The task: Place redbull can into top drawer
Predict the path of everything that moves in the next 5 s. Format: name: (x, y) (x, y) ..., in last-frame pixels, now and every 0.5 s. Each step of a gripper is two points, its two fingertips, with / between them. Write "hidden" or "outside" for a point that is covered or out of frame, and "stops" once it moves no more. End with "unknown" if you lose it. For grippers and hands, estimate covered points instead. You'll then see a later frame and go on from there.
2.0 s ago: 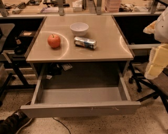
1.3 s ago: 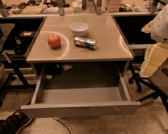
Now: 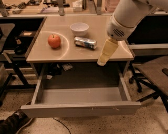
robot gripper: (101, 64)/(110, 28) (100, 64)/(110, 28) (94, 59)/(103, 26) (88, 50)/(96, 24) (86, 48)/(94, 24) (85, 48)/(93, 25) (85, 48)/(93, 27) (83, 49)/(91, 28) (81, 52)/(88, 31) (79, 53)/(87, 32) (78, 54)/(86, 34)

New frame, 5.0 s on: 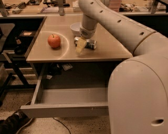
silver and blue Red Bull can: (85, 43) (85, 43) (84, 43) (84, 44) (85, 44) (87, 44) (92, 47) (98, 53) (100, 61) (101, 70) (99, 77)
robot gripper: (78, 54)/(86, 34) (79, 52)/(85, 37) (81, 50)/(85, 39) (82, 49)/(85, 41) (83, 49)/(86, 41) (86, 50)/(89, 42) (90, 52)/(93, 44) (96, 59)/(100, 50) (98, 66)/(102, 57) (99, 76)/(103, 66) (97, 83)/(101, 74)

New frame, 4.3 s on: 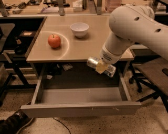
silver and blue Red Bull can: (101, 67) (99, 75) (98, 83) (95, 90) (93, 93) (93, 94) (92, 94) (90, 92) (88, 91) (86, 91) (86, 92)
robot gripper: (99, 73)/(103, 64) (97, 81)/(101, 72) (95, 88)/(100, 80) (93, 95)/(97, 87) (90, 99)/(95, 91) (90, 99)/(95, 91) (89, 99)/(94, 91) (87, 97)/(91, 89) (85, 96)/(89, 88) (83, 95)/(88, 88) (82, 96)/(89, 87)

